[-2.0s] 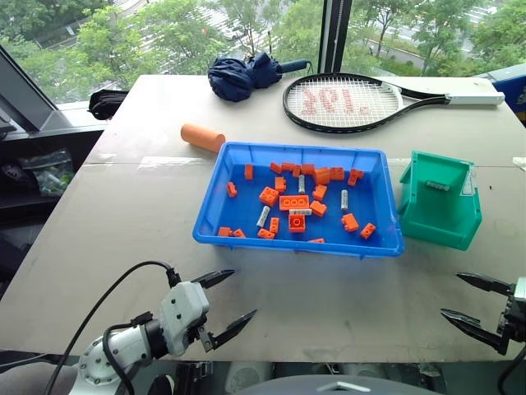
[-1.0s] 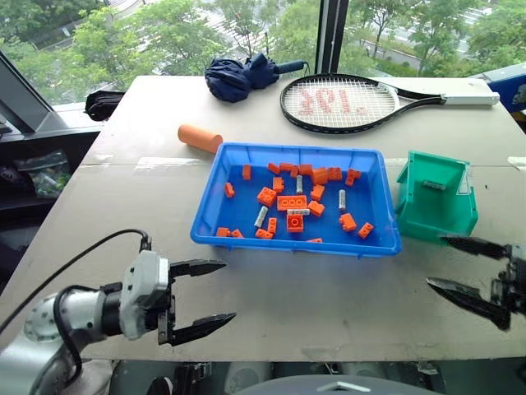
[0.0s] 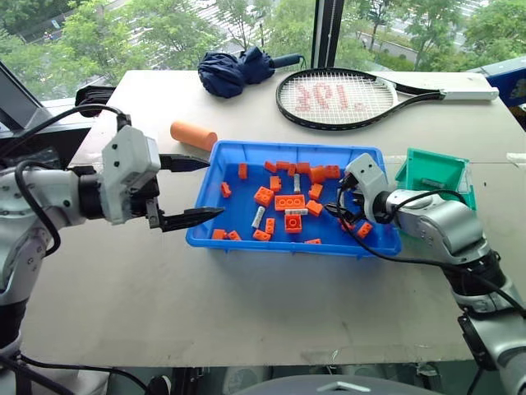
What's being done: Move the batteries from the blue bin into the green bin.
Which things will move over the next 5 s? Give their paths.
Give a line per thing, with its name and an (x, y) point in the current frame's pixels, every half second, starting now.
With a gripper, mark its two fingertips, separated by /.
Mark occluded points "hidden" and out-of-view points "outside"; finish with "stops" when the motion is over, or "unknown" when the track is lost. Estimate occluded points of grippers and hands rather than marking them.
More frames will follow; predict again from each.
gray battery: (342, 199) (351, 183) hidden (438, 204) (433, 205) hidden hidden (428, 203) (430, 204) stops
gray battery: (297, 184) (308, 183) (312, 183) (308, 182) (308, 182) (306, 182) (307, 182) (302, 180) (311, 170) (363, 157) (438, 171)
gray battery: (258, 217) (269, 219) (267, 218) (263, 218) (263, 219) (262, 219) (262, 219) (262, 219) (264, 218) stops
blue plastic bin: (294, 199) (304, 198) (305, 198) (301, 197) (300, 197) (299, 197) (299, 197) (298, 197) (300, 197) stops
left gripper: (210, 164)/(225, 209) (226, 161)/(239, 208) (271, 144)/(283, 192) (282, 147)/(293, 194) (231, 169)/(244, 211) (204, 174)/(221, 216) (205, 172)/(223, 213) (207, 172)/(225, 213) (212, 163)/(231, 204) (237, 140)/(256, 182) (281, 139)/(293, 185)
right gripper: (339, 183)/(324, 206) (351, 176)/(346, 188) (434, 173)/(430, 181) (445, 159)/(425, 182) (351, 157)/(326, 180) (307, 164)/(287, 188) (306, 164)/(291, 188) (301, 171)/(297, 186) (317, 169)/(315, 177) (370, 161)/(365, 167) (445, 168)/(433, 177)

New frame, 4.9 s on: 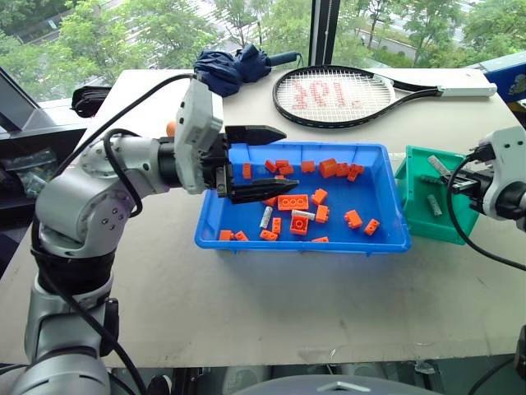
gray battery: (440, 166) (431, 191) hidden hidden hidden hidden (434, 192) stops
gray battery: (303, 215) (302, 215) (307, 215) (305, 215) (304, 214) (304, 214) (304, 214) (305, 213) (305, 212) (306, 212) (381, 189)
small orange brick: (322, 214) (321, 214) (325, 214) (324, 213) (349, 187) (359, 187) stops
long orange brick: (293, 202) (292, 202) (296, 202) (295, 202) (295, 202) (295, 202) (295, 202) (299, 195) (303, 185) (307, 178) (306, 177)
left gripper: (287, 135)/(299, 182) (258, 155)/(270, 197) (224, 168)/(240, 209) (223, 164)/(239, 208) (227, 165)/(242, 208) (227, 163)/(243, 206) (224, 166)/(240, 208) (223, 166)/(238, 208) (221, 165)/(237, 208) (220, 165)/(237, 207) (256, 165)/(267, 213)
right gripper: (445, 171)/(440, 179) (445, 154)/(407, 172) (332, 184)/(315, 211) (326, 200)/(316, 218) (352, 178)/(341, 195) (354, 162)/(336, 191) (324, 189)/(314, 225) (314, 199)/(308, 228) (311, 204)/(306, 223) (308, 208)/(305, 217) (382, 186)/(377, 195)

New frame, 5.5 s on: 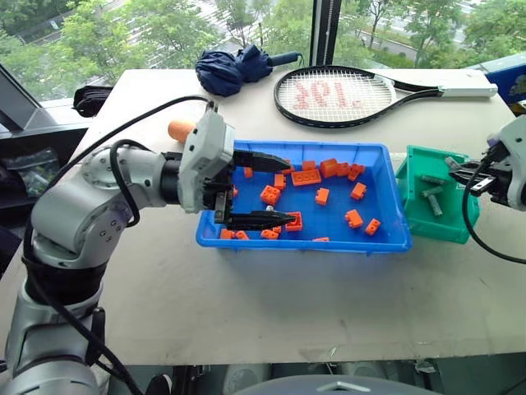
gray battery: (267, 216) (268, 216) (271, 215) (269, 215) (269, 216) (269, 218) (268, 221) (268, 220) hidden hidden (241, 174)
small orange brick: (233, 189) (232, 189) (236, 188) hidden hidden hidden hidden hidden hidden (241, 197) (241, 197)
left gripper: (291, 166)/(297, 218) (270, 160)/(277, 206) (253, 170)/(260, 210) (268, 191)/(265, 225) (279, 197)/(270, 230) (279, 204)/(265, 236) (277, 212)/(258, 244) (279, 206)/(262, 239) (277, 212)/(272, 225) (274, 210)/(273, 218) (258, 172)/(251, 197)
right gripper: (455, 165)/(449, 173) (426, 166)/(411, 187) (386, 170)/(365, 203) (382, 188)/(360, 222) (385, 198)/(364, 233) (385, 198)/(365, 233) (384, 196)/(364, 230) (375, 196)/(357, 236) (374, 193)/(357, 234) (374, 189)/(355, 229) (369, 186)/(351, 226)

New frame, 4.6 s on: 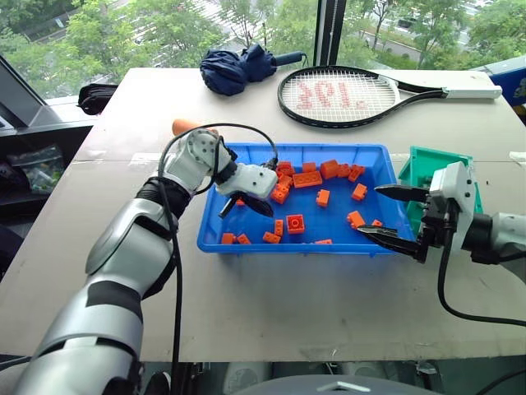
gray battery: hidden (241, 174) (241, 174) (240, 174) (236, 174) (235, 175) (243, 170) (267, 168) (301, 185) (335, 202) (333, 204)
small orange brick: (359, 192) (359, 192) (359, 192) (358, 191) (354, 190) (353, 189) (353, 189) (355, 187) (357, 182) (359, 177) hidden
left gripper: (274, 209)/(273, 216) (254, 163)/(246, 192) (226, 154)/(224, 186) (235, 157)/(234, 188) (237, 163)/(240, 191) (236, 166)/(240, 187) (243, 164)/(246, 174) (269, 157)/(272, 170) (309, 158)/(311, 181) (348, 160)/(349, 193) (306, 160)/(308, 198)
right gripper: (374, 188)/(355, 228) (368, 186)/(350, 225) (355, 179)/(334, 217) (350, 175)/(329, 213) (351, 178)/(328, 214) (351, 177)/(328, 213) (355, 176)/(332, 212) (366, 174)/(341, 209) (380, 177)/(354, 210) (394, 179)/(367, 211) (370, 184)/(351, 208)

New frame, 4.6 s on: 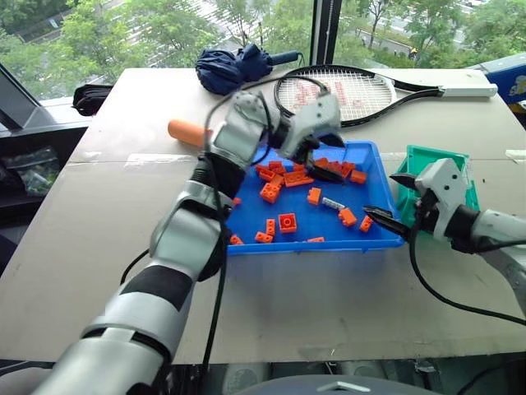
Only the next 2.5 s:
left gripper: (344, 146)/(344, 182) (297, 164)/(298, 202) (249, 182)/(252, 223) (257, 167)/(262, 210) (269, 158)/(275, 201) (261, 156)/(271, 196)
right gripper: (390, 176)/(363, 208) (365, 187)/(348, 208) (341, 197)/(333, 207) (372, 182)/(359, 194) (422, 166)/(396, 184) (445, 163)/(412, 184)

